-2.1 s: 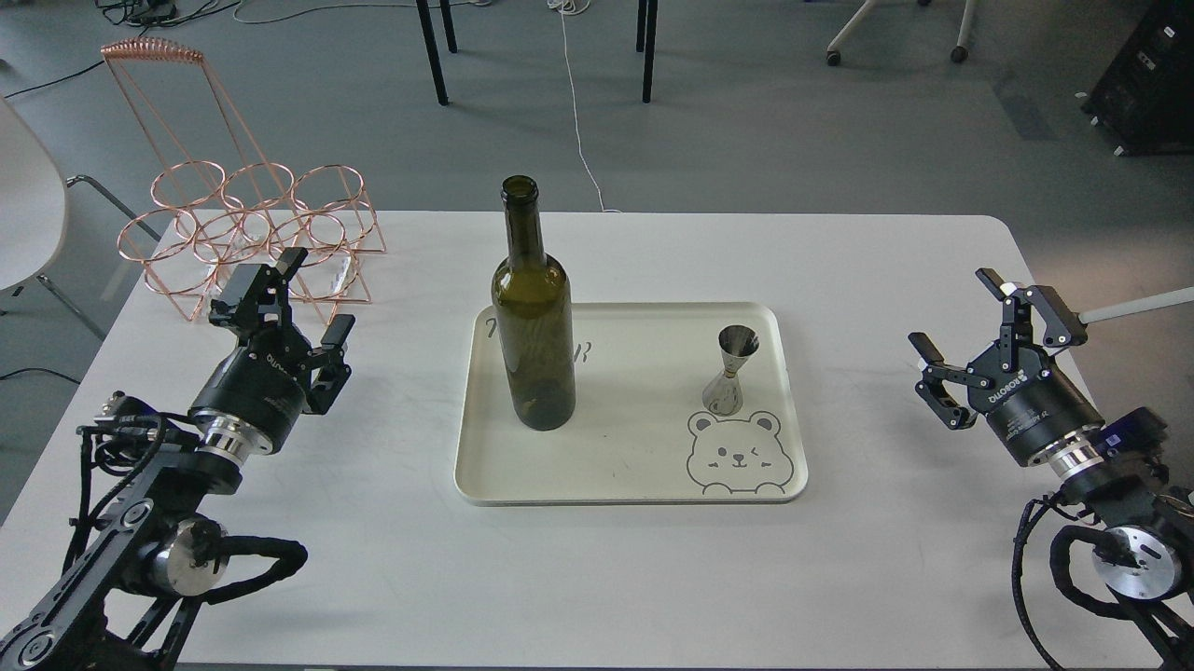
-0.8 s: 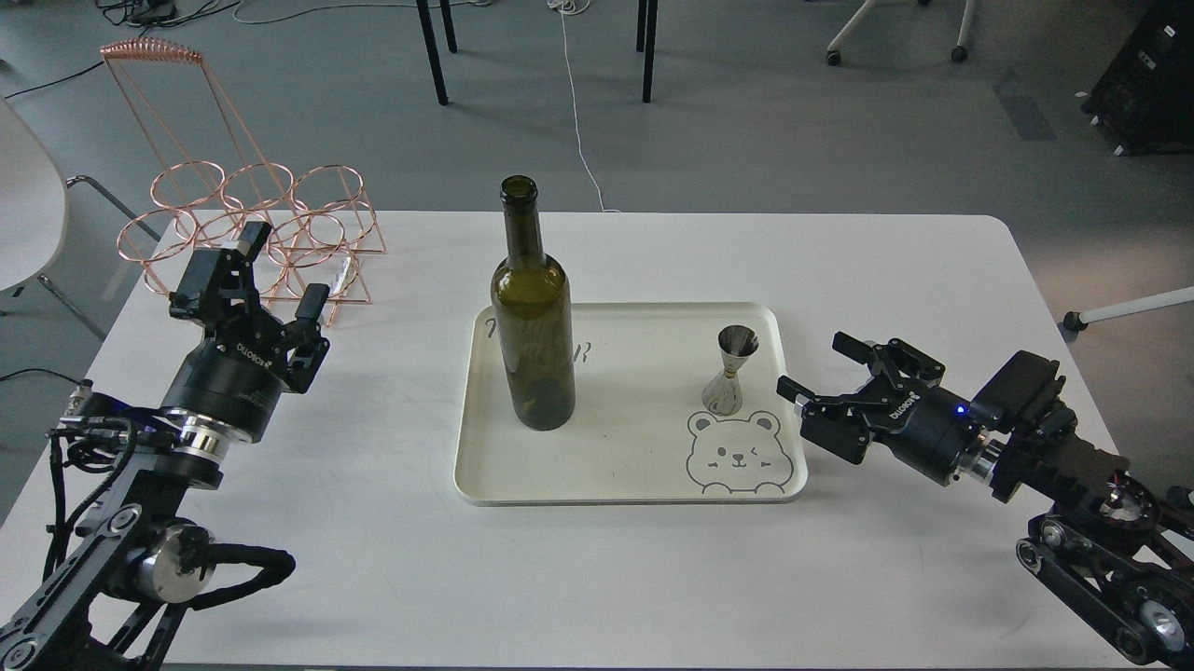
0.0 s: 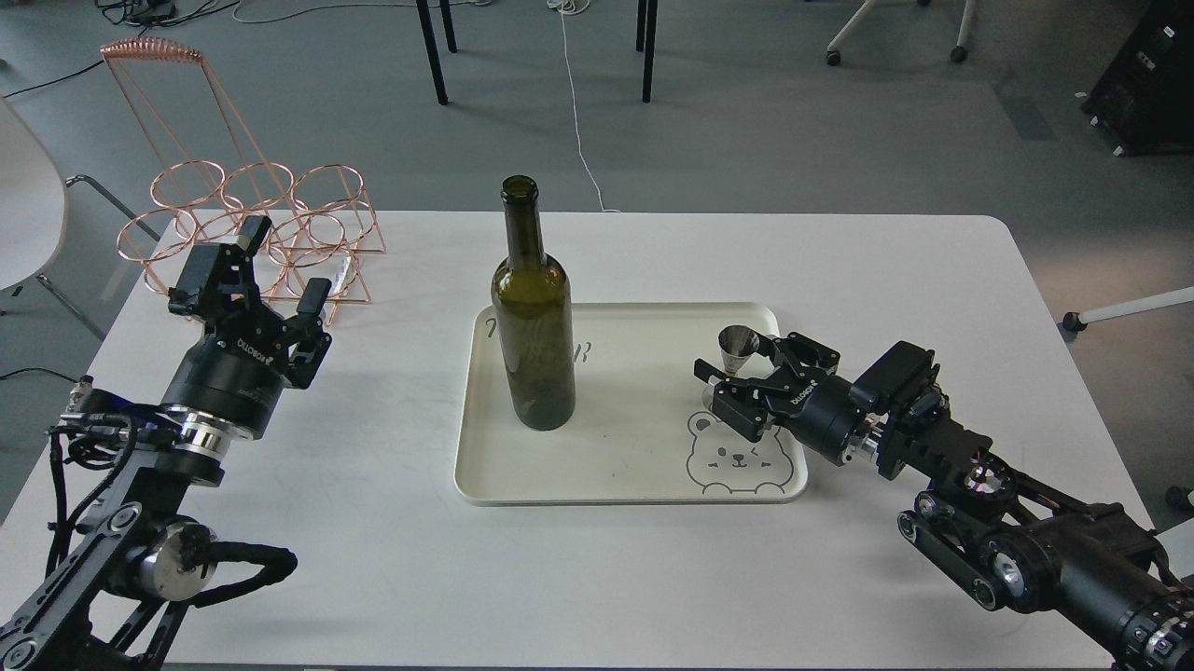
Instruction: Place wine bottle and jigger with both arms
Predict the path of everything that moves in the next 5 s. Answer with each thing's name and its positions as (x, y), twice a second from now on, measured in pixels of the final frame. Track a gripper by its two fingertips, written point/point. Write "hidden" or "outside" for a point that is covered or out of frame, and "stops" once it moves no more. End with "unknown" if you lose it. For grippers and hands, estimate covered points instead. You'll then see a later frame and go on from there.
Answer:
steel jigger: (729, 369) (813, 356) (926, 339) (965, 345) (939, 364) stops
robot's left gripper: (259, 218)/(321, 274) (259, 217)/(322, 273) (262, 215)/(326, 271) (264, 215)/(328, 271) (265, 215)/(328, 271) (264, 213)/(327, 269) (264, 210)/(328, 267) (269, 207)/(334, 263) (230, 154)/(294, 210) (389, 226)/(345, 202) (515, 248)/(468, 192)
robot's right gripper: (699, 363)/(728, 342) (703, 349)/(714, 341) (865, 272)/(879, 265) (939, 318)/(954, 313) (907, 337)/(925, 331) (895, 348)/(939, 333) (921, 369)/(982, 345) (978, 380)/(1029, 377) (935, 203)/(899, 270) (907, 241)/(858, 307) (912, 241)/(863, 306)

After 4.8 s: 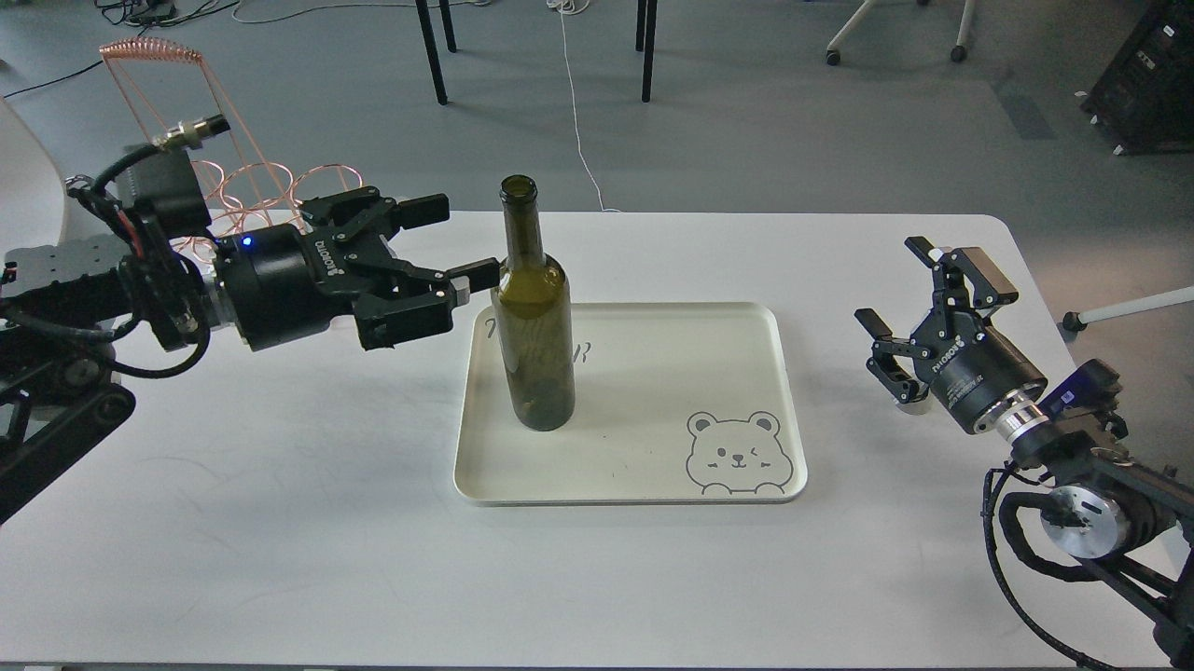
dark green wine bottle: (534, 321) (534, 321) (534, 321) (535, 322) (455, 159) (323, 111) (265, 114) (255, 120) (260, 137) (270, 159) (284, 189)
robot's left gripper: (498, 263)/(452, 208) (532, 242)/(484, 191) (570, 242)/(530, 201) (569, 215)/(564, 210) (504, 0)/outside outside outside outside outside outside (260, 64)/(247, 61)

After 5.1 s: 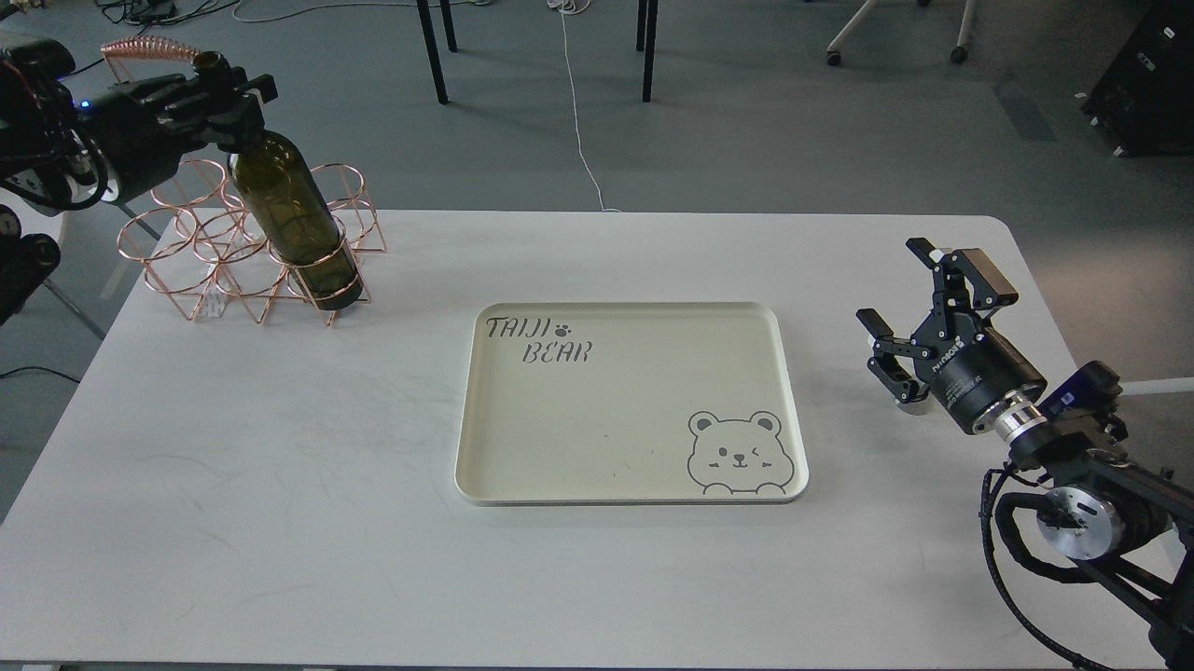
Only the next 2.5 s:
robot's left gripper: (269, 77)/(254, 74) (294, 102)/(247, 93) (293, 102)/(226, 93) (238, 165)/(177, 163) (286, 220)/(316, 268) (317, 266)/(354, 322)

